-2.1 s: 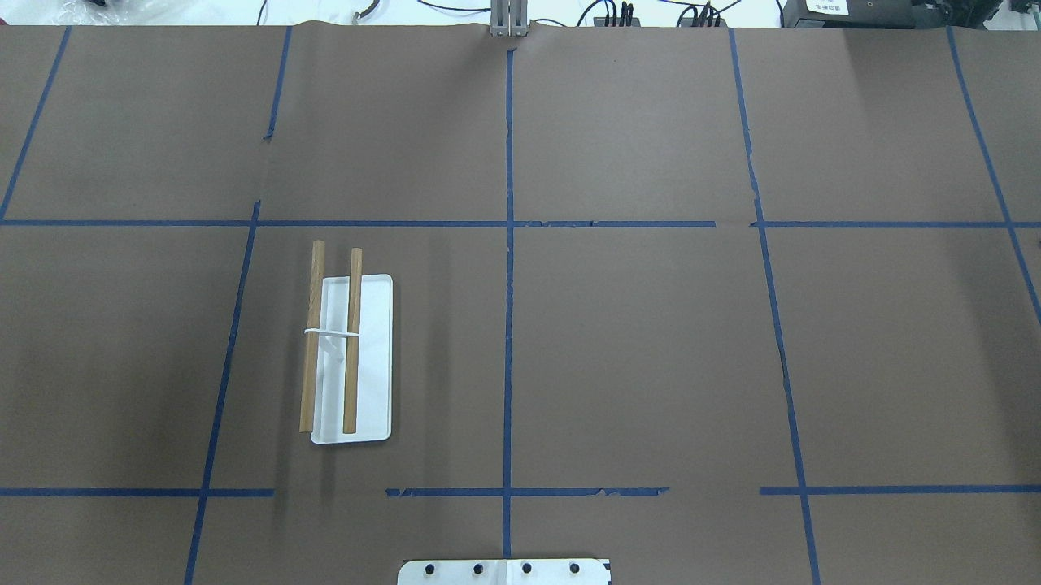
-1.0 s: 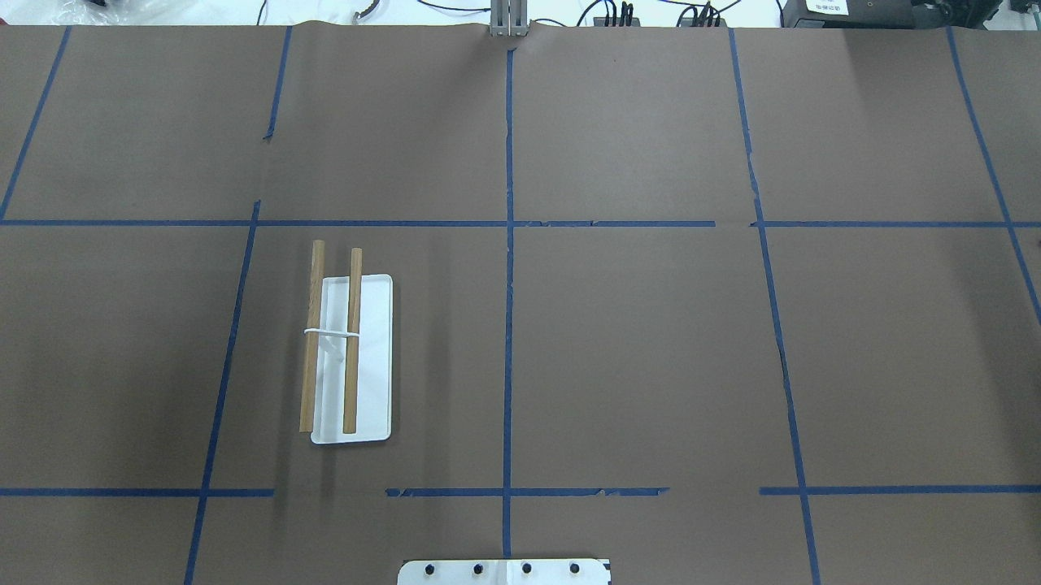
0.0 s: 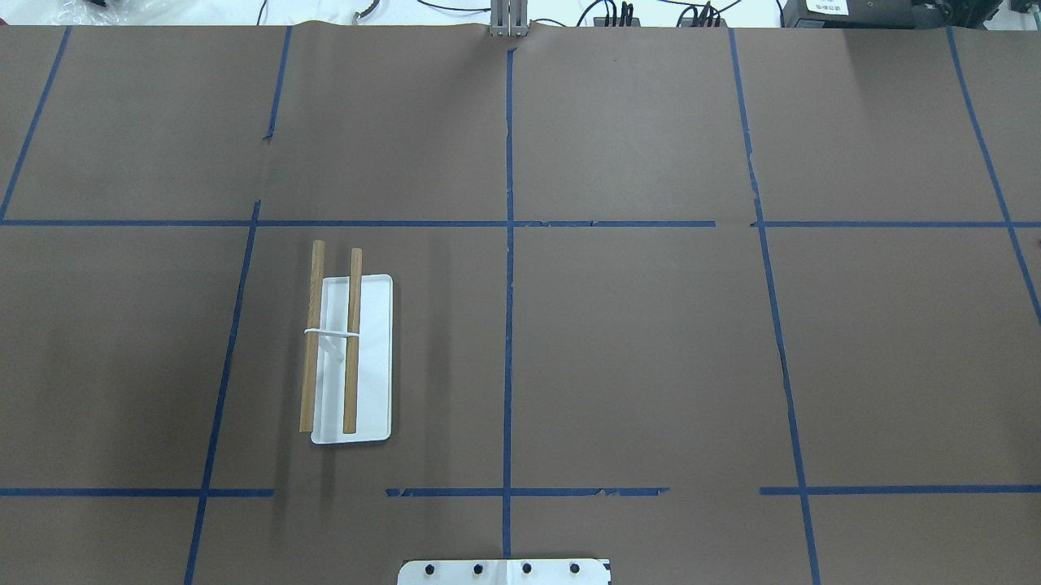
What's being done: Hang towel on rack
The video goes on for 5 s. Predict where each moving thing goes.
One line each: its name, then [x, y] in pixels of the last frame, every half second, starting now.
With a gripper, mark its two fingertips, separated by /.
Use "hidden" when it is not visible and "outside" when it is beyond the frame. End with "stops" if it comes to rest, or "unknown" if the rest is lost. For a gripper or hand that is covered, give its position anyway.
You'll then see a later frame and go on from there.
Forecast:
purple towel: hidden hidden hidden hidden hidden [1037, 205] [976, 157] [830, 122] [674, 143] [601, 195] [546, 252]
robot's left gripper: outside outside outside outside outside outside outside outside outside/[46, 115] [162, 144]/[202, 120] [350, 204]/[390, 164]
robot's right gripper: outside outside outside outside outside outside outside [834, 80]/[837, 80] [693, 108]/[695, 108] [590, 177]/[593, 177] [547, 233]/[550, 232]

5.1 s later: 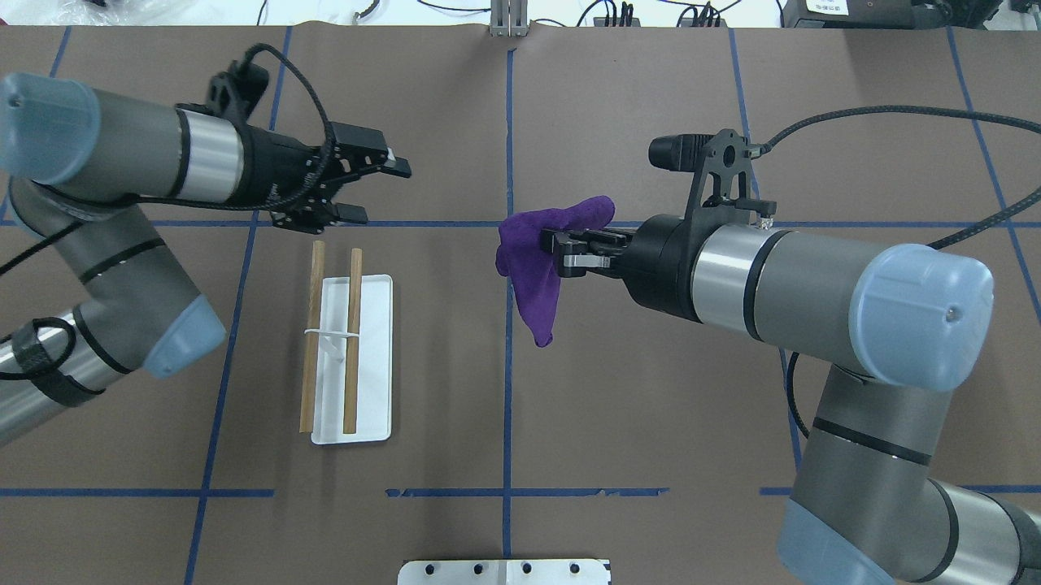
purple towel: [538, 260] [530, 276] [528, 276] [527, 276] [527, 280] [526, 283] [516, 288] [516, 276] [521, 257] [526, 253] [527, 301]
robot's left gripper: [372, 214]/[413, 172] [465, 233]/[509, 185] [489, 234]/[533, 189] [508, 253]/[551, 213] [531, 254]/[544, 243] [536, 248]/[537, 247] [534, 247]/[535, 246] [535, 245]/[536, 244] [545, 225]/[546, 223] [538, 190]/[539, 189] [528, 237]/[529, 236]
robot's right gripper: [544, 238]/[547, 238] [534, 256]/[537, 256] [531, 257]/[534, 257] [531, 257]/[534, 256] [533, 257]/[536, 256] [530, 261]/[541, 258] [529, 284]/[582, 269] [639, 313]/[696, 294] [839, 261]/[889, 250] [965, 262]/[1024, 247] outside

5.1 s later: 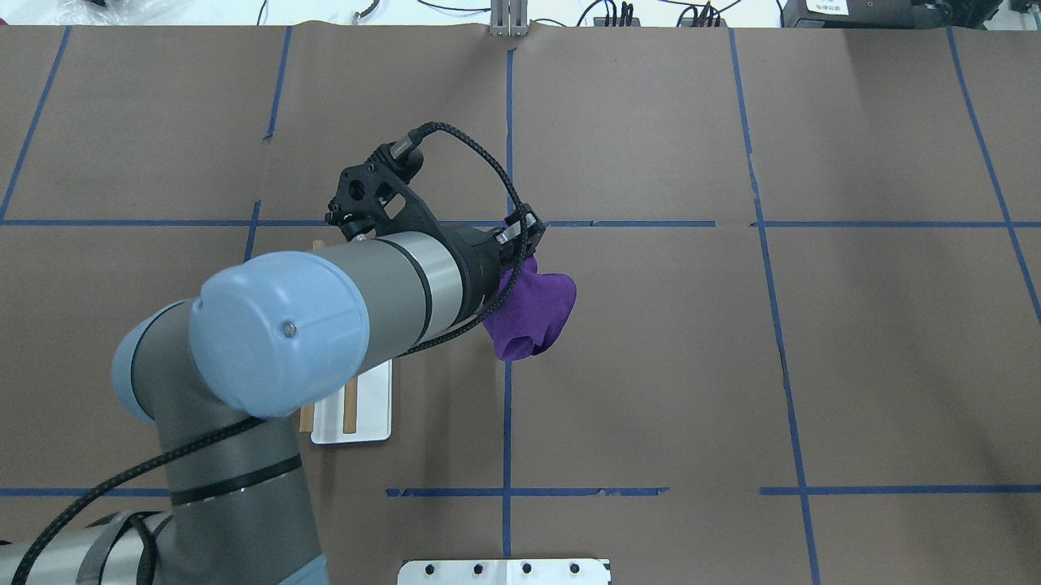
purple towel: [527, 307] [483, 357] [432, 384] [382, 377] [344, 343] [338, 326] stops
robot's left gripper: [523, 246]/[525, 245] [465, 308]/[466, 306] [405, 333]/[407, 332] [307, 316]/[308, 314] [248, 297]/[250, 296] [222, 308]/[223, 307] [213, 322]/[241, 302] [142, 285]/[215, 257] [53, 211]/[133, 209] outside outside
robot's right gripper: outside outside [1039, 269]/outside [1030, 256]/outside [1024, 248]/outside [1022, 245]/outside [1022, 244]/outside [1023, 246]/outside [1033, 248]/outside outside outside

